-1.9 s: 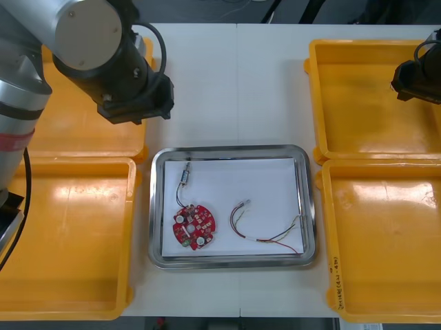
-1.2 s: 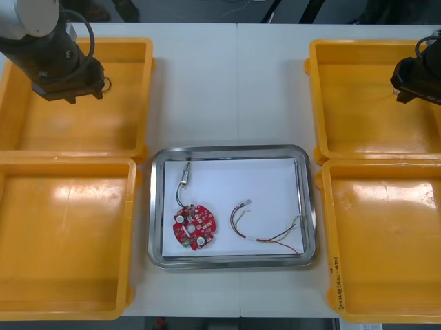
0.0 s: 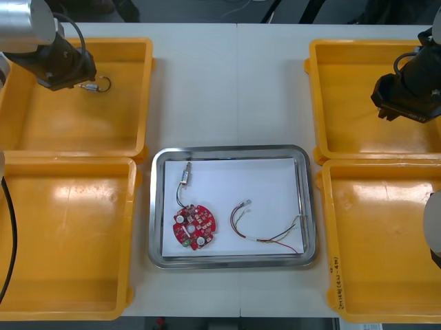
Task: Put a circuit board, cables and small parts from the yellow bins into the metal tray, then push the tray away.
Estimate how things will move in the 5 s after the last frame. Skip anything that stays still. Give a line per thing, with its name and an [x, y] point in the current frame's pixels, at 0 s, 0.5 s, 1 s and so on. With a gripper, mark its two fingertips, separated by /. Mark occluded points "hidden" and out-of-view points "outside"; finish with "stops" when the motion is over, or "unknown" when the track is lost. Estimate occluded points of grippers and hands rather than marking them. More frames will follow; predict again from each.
small silver cylindrical part with curved black lead: [96, 86] [96, 86] [96, 86] [96, 86] [97, 90] [99, 92] [100, 91] [98, 92] [91, 95] [87, 98] [99, 100]
thin twisted black and white wire: hidden [380, 110] [380, 110] [380, 110] [380, 110] [380, 110] [380, 110] [380, 110] [380, 110] [381, 105] [383, 92]
robot's left gripper: [94, 80]/[75, 87] [97, 82]/[78, 88] [102, 83]/[84, 88] [106, 83]/[87, 87] [104, 85]/[89, 88] [99, 87]/[94, 88] [105, 88]/[100, 89] [99, 80]/[94, 81] [90, 84]/[84, 84] [89, 88]/[83, 88] [104, 89]/[98, 90]
robot's right gripper: [381, 118]/[385, 120] [372, 114]/[394, 123] [366, 101]/[386, 113] [369, 94]/[388, 106] [373, 92]/[390, 105] [369, 104]/[384, 118] [367, 111]/[381, 125] [365, 111]/[379, 125] [372, 117]/[372, 117] [379, 106]/[380, 107] [401, 90]/[401, 90]

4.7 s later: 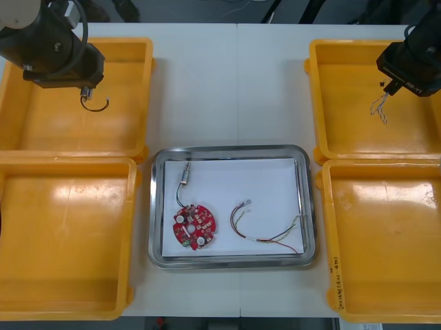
small silver cylindrical part with curved black lead: [90, 97] [105, 101] [121, 106] stops
thin twisted black and white wire: [385, 96] [382, 89] [380, 81] [339, 100] [297, 118] [264, 139] [263, 168] [259, 180] [256, 182] [254, 185] [254, 186]
robot's left gripper: [91, 87]/[85, 87] [114, 92]/[108, 93] [121, 94]/[115, 95] stops
robot's right gripper: [386, 95]/[387, 95] [409, 70]/[410, 70] [381, 79]/[381, 79] [337, 86]/[337, 85] [304, 115]/[304, 114] [269, 145]/[270, 145] [270, 177]/[270, 176] [261, 177]/[262, 177] [258, 179]/[258, 178] [253, 191]/[258, 174] [258, 194]/[264, 173]

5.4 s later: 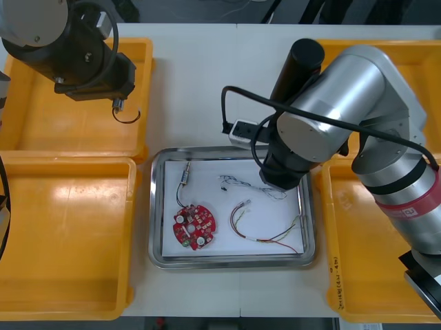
small silver cylindrical part with curved black lead: [122, 109] [123, 109] [133, 118] [163, 134] [193, 156] [201, 175] [206, 184] [209, 188] stops
robot's left gripper: [123, 97]/[117, 98] [124, 98]/[118, 99] [127, 101]/[121, 101] [162, 118]/[156, 118] [196, 144]/[190, 144] [206, 164]/[201, 163] [209, 175]/[203, 174] [214, 176]/[194, 172] [204, 167]/[181, 164] [161, 130]/[136, 131] [107, 118]/[82, 123]
robot's right gripper: [271, 180]/[280, 159] [289, 142]/[304, 123] [351, 118]/[373, 107] [411, 132]/[439, 126] [429, 156]/outside [428, 169]/outside [429, 167]/outside [428, 168]/outside [427, 168]/outside [426, 168]/outside [424, 169]/outside

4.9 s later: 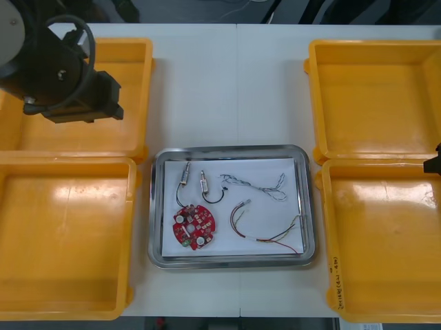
robot's left gripper: [118, 117]/[93, 121] [76, 133]/[51, 140] [48, 149]/[23, 156] [33, 166]/[5, 169] stops
robot's right gripper: [424, 169]/outside [417, 170]/outside [378, 175]/[402, 169] [316, 180]/[335, 166] [276, 202]/[293, 183] [244, 219]/[253, 195] [237, 247]/[237, 221] [233, 265]/[230, 239] [233, 270]/[230, 245] [233, 282]/[231, 256] [231, 283]/[230, 258]

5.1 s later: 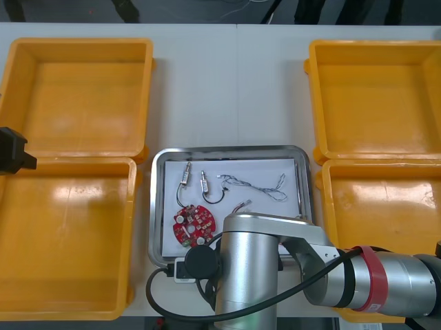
small silver cylindrical part with curved black lead: [209, 188] [209, 188] [209, 188] [209, 188] [210, 188] [210, 187] [210, 182] [209, 165] [208, 146] [205, 131] [205, 121]
thin twisted black and white wire: [254, 186] [254, 186] [254, 186] [254, 186] [254, 186] [255, 185] [254, 180] [253, 163] [251, 143] [247, 128] [247, 119]
metal tray lined with white paper: [233, 207] [233, 207] [233, 207] [233, 207] [233, 207] [233, 205] [231, 200] [231, 181] [230, 160] [226, 143] [225, 133]
round red circuit board: [194, 227] [194, 227] [194, 227] [194, 227] [194, 227] [195, 225] [193, 220] [194, 202] [193, 181] [190, 164] [190, 153]
small silver cylindrical part with black and white lead: [183, 183] [183, 183] [183, 183] [183, 183] [183, 183] [184, 181] [183, 176] [183, 159] [183, 140] [181, 125] [181, 115]
red, black and yellow cable harness: [263, 229] [263, 229] [263, 229] [263, 229] [263, 229] [263, 227] [262, 222] [261, 203] [259, 182] [256, 165] [256, 155]
robot's right gripper: [231, 282]/[230, 257] [229, 277]/[229, 252] [228, 278]/[228, 253] [229, 276]/[229, 252] [230, 275]/[230, 250] [230, 265]/[230, 257] [228, 261]/[228, 253] [228, 237]/[228, 230] [226, 214]/[226, 208] [223, 196]/[223, 190] [222, 184]/[222, 179]

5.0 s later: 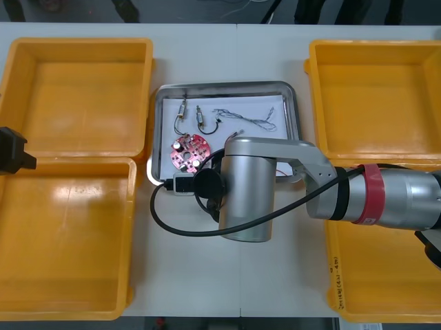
small silver cylindrical part with curved black lead: [205, 121] [205, 108] [207, 94] [206, 82] [206, 72] [207, 66] [217, 58] [217, 58] [217, 58] hidden [217, 58]
thin twisted black and white wire: [247, 119] [246, 107] [247, 91] [246, 80] [244, 69] [246, 64] [254, 60] [254, 60] [254, 60] [254, 60] hidden
metal tray lined with white paper: [225, 133] [225, 120] [227, 105] [226, 94] [225, 83] [227, 76] [233, 69] stops
round red circuit board: [190, 153] [189, 139] [192, 123] [190, 110] [190, 98] [192, 92] [199, 85] [199, 85] [199, 85] hidden [199, 85]
small silver cylindrical part with black and white lead: [181, 115] [181, 102] [183, 89] [183, 76] [184, 66] [185, 60] [195, 52] [195, 52] [195, 52] hidden [195, 52]
red, black and yellow cable harness: [256, 155] [255, 142] [256, 126] [255, 114] [254, 103] [256, 97] [262, 91] [262, 91] [262, 91] [262, 91] hidden
robot's right gripper: [222, 184]/[222, 179] [220, 170]/[220, 164] [221, 153]/[221, 148] [222, 138]/[222, 133] [216, 125]/[216, 120] [218, 120]/[218, 115] [224, 112]/[225, 107] [223, 119]/[225, 99] [220, 127]/[224, 106] [208, 145]/[210, 121] [235, 174]/[244, 149]

